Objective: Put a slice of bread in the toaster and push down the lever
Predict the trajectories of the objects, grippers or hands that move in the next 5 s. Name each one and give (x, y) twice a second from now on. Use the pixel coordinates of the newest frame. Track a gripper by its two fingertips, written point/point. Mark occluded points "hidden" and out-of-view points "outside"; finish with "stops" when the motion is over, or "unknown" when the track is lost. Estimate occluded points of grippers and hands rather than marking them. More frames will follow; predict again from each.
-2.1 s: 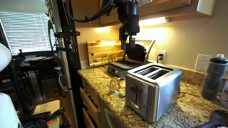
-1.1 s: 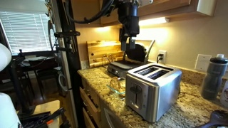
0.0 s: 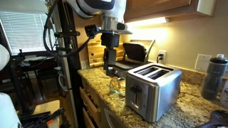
gripper: (109, 75)/(106, 70) (111, 76)/(107, 70) (111, 76)/(107, 70) (112, 75)/(108, 69) (112, 70)/(107, 66) (110, 68)/(104, 64) (111, 73)/(105, 69) (112, 77)/(106, 73) stops

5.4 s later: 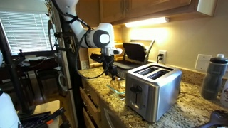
slice of bread: (115, 85) (115, 85) (116, 85) (117, 84) (117, 84) (118, 79) (122, 72) (127, 64) (136, 60) (143, 65) (147, 69)
gripper: (113, 79)/(107, 75) (117, 81)/(110, 77) (118, 82)/(115, 80) (119, 80)/(118, 79) (120, 80)/(119, 80) (121, 77)/(120, 76) (125, 69)/(124, 69) (131, 60)/(129, 59) (140, 56)/(138, 56) (148, 61)/(146, 61) (151, 65)/(149, 64)

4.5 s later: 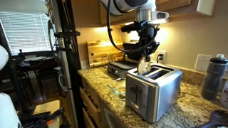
slice of bread: (144, 65) (147, 69) (149, 75) stops
gripper: (148, 61)/(146, 61) (151, 65)/(149, 64) (154, 68)/(148, 67) (153, 67)/(140, 64) (150, 59)/(135, 55) (149, 54)/(134, 51) (149, 54)/(134, 51) (155, 52)/(139, 49) (153, 47)/(137, 45) (148, 51)/(133, 49) (146, 57)/(132, 53)

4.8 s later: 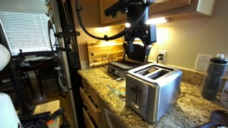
black toaster lever: (135, 90) (135, 90) (135, 90) (135, 90) (135, 90) (135, 90) (135, 90) (135, 90) (135, 91) (135, 93) (135, 96)
gripper: (146, 56)/(132, 52) (146, 58)/(132, 54) (146, 59)/(132, 55) (142, 65)/(128, 60) (133, 70)/(122, 64) (130, 77)/(125, 74) (130, 82)/(130, 81) (131, 88)/(130, 87) (134, 91)/(133, 91) (134, 91)/(134, 91) (134, 95)/(134, 94)

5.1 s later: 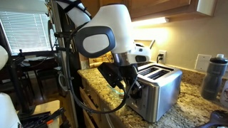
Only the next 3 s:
black toaster lever: (135, 96) (135, 98) (134, 101) stops
gripper: (134, 96)/(134, 95) (134, 100)/(133, 99) (134, 100)/(133, 100) (135, 100)/(135, 100) (139, 102)/(138, 101) (139, 81)/(136, 80) (138, 60)/(127, 57)

